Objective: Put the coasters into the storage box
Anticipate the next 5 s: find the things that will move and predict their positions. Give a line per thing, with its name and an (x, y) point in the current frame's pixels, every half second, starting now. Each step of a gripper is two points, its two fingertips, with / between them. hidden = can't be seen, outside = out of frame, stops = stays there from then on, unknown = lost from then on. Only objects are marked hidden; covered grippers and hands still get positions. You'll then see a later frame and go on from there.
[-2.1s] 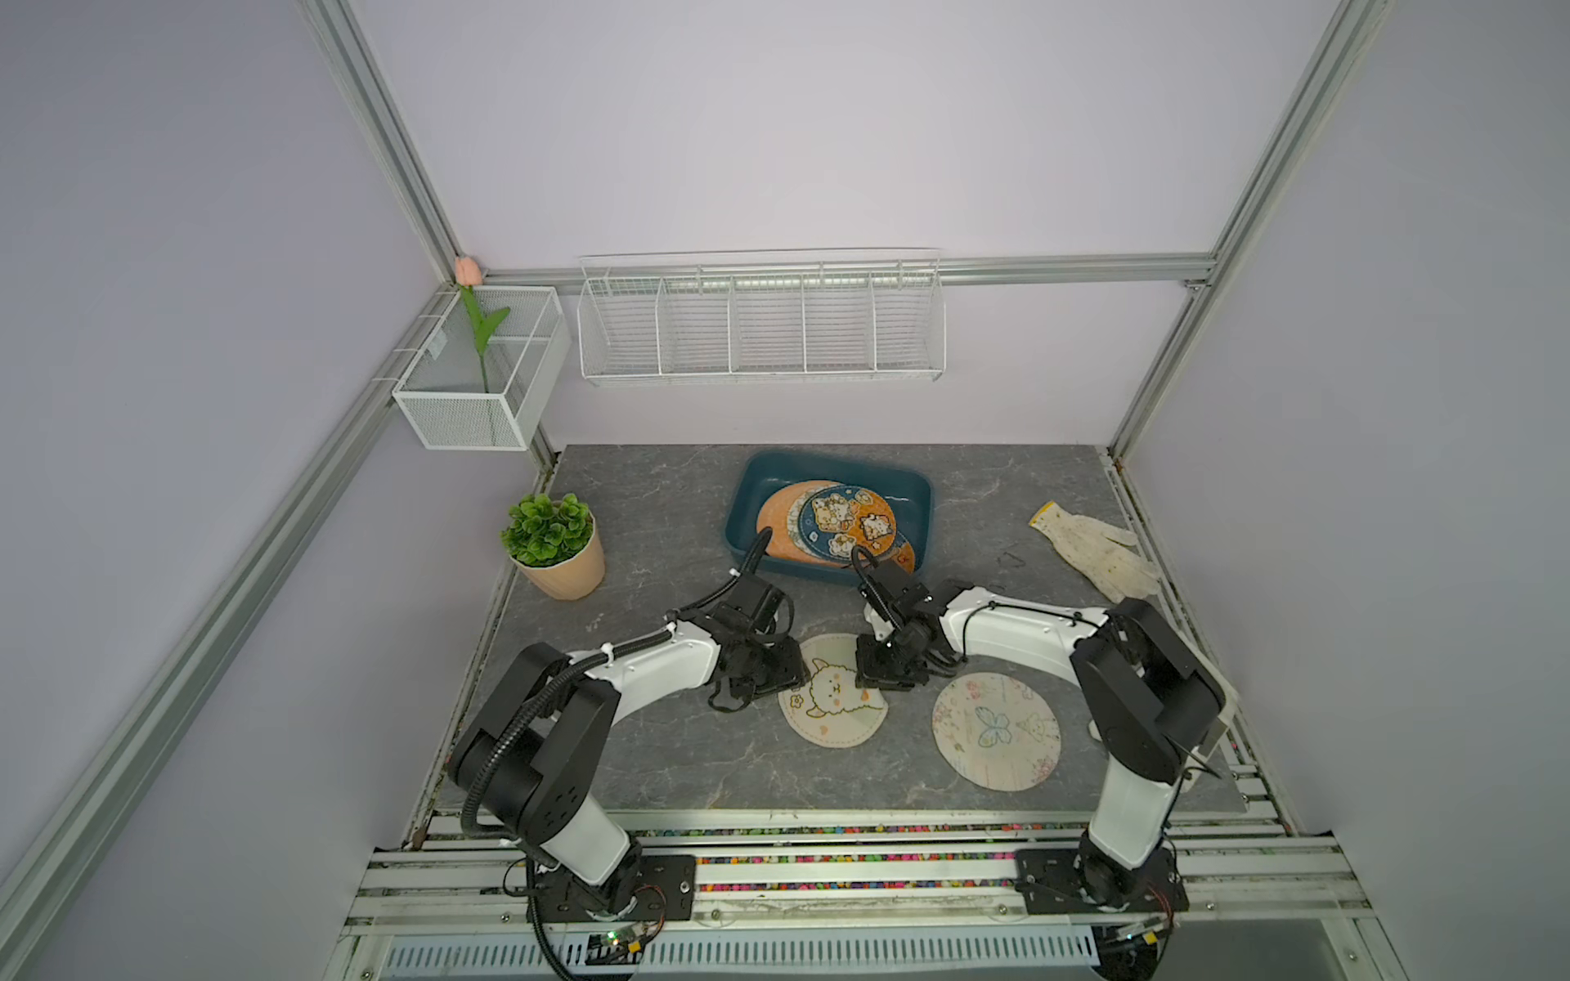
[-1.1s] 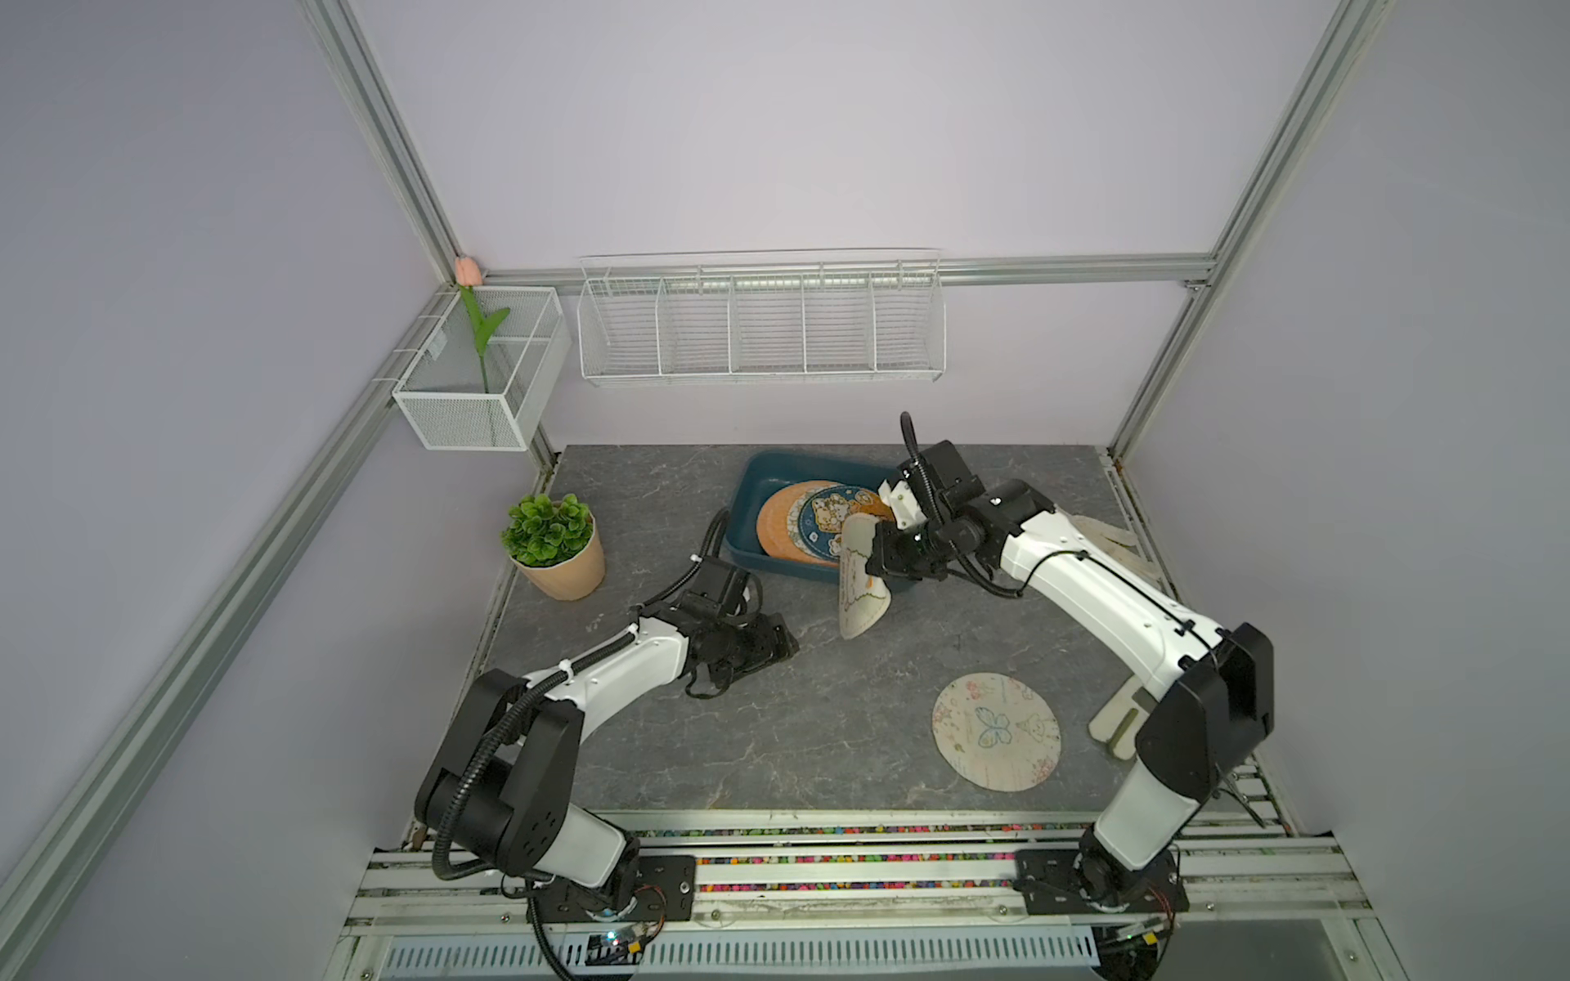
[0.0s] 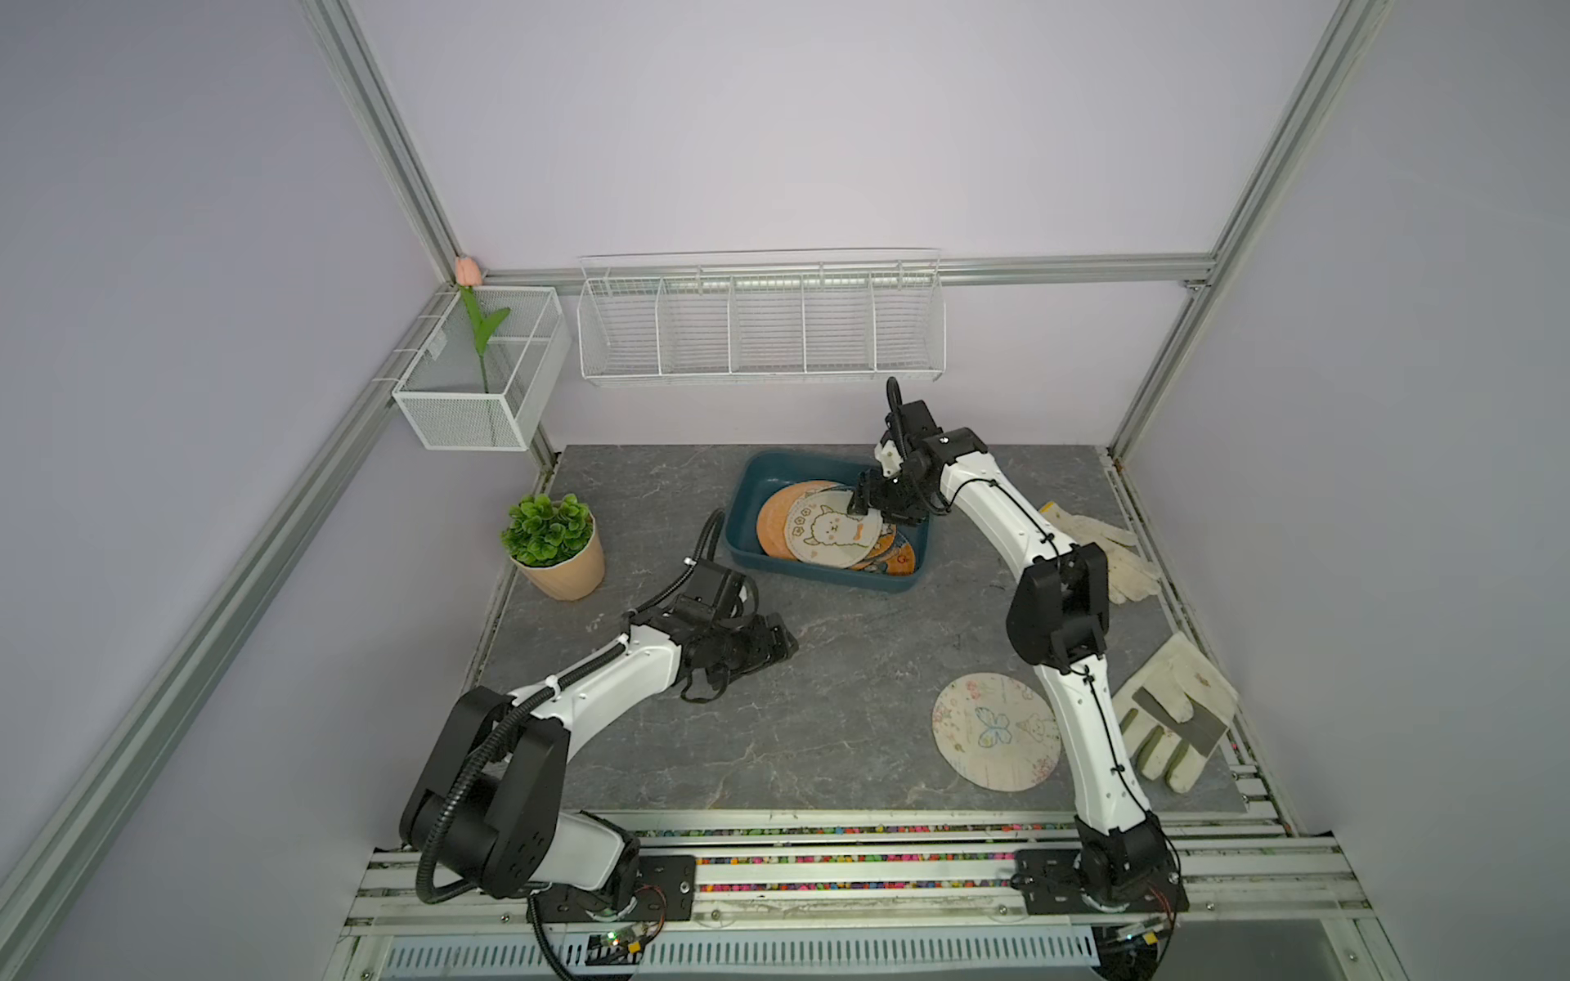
cream coaster with butterfly print: (996, 731) (996, 731) (996, 731) (996, 731) (996, 731) (993, 730) (965, 725) (905, 718) (858, 716) stops
robot's left gripper: (750, 667)/(795, 646) (745, 665)/(792, 645) (744, 662)/(792, 644) (745, 661)/(793, 644) (745, 661)/(793, 643) (744, 659)/(792, 642) (743, 662)/(791, 645) (743, 663)/(791, 645) (757, 677)/(807, 662) (781, 700)/(821, 691) (793, 717)/(824, 710)
robot's right gripper: (849, 511)/(883, 520) (875, 536)/(922, 544) (936, 614)/(987, 628) (1000, 678)/(1054, 706) (1023, 702)/(1075, 739) (1015, 700)/(1062, 740) (981, 701)/(1029, 737) (915, 679)/(963, 706) (859, 663)/(908, 681) (874, 692)/(924, 698) (878, 709)/(932, 712)

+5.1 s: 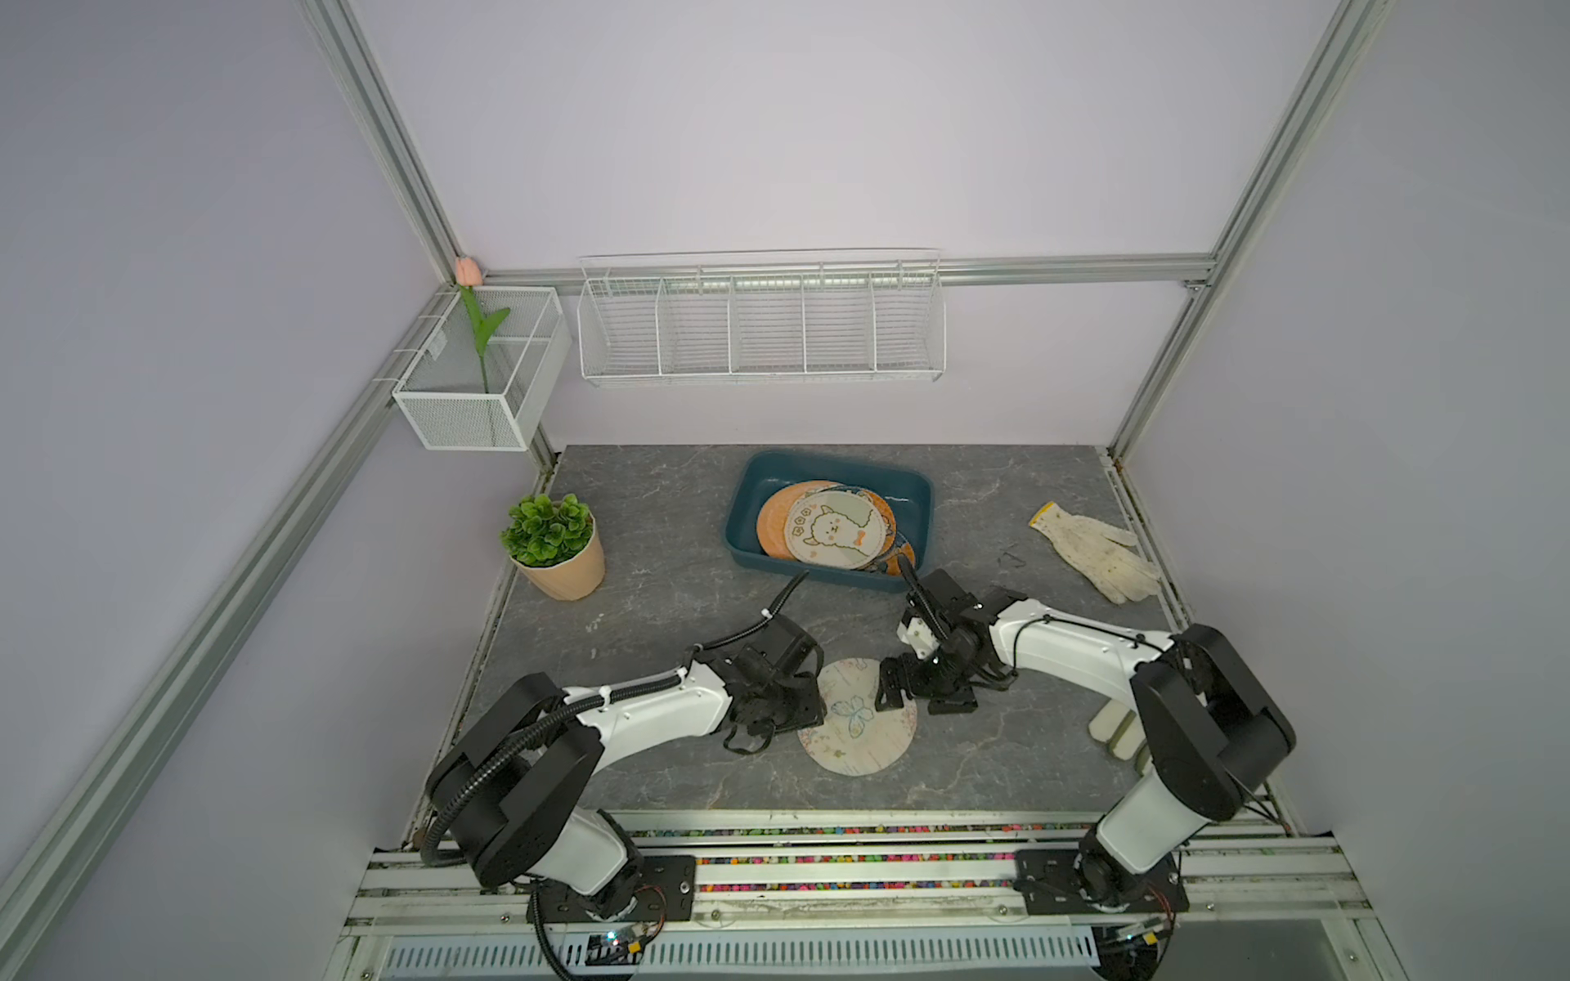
cream coaster with butterfly print: (859, 716) (858, 716) (856, 714) (861, 685) (854, 600) (816, 513) (809, 494) (823, 518) stops
robot's left gripper: (795, 719)/(825, 711) (797, 718)/(825, 710) (797, 717)/(826, 710) (783, 709)/(823, 697) (757, 684)/(802, 667) (755, 676)/(802, 658) (746, 676)/(794, 657) (744, 678)/(793, 659) (726, 659)/(780, 640) (644, 608)/(702, 587) (583, 597)/(644, 577)
robot's right gripper: (878, 708)/(929, 712) (878, 706)/(915, 710) (893, 708)/(898, 709) (892, 696)/(895, 696) (874, 586)/(876, 587) (819, 503)/(821, 504) (813, 485)/(814, 486) (848, 524)/(868, 536) (863, 535)/(904, 549) (909, 547)/(954, 543) (995, 571)/(1046, 569)

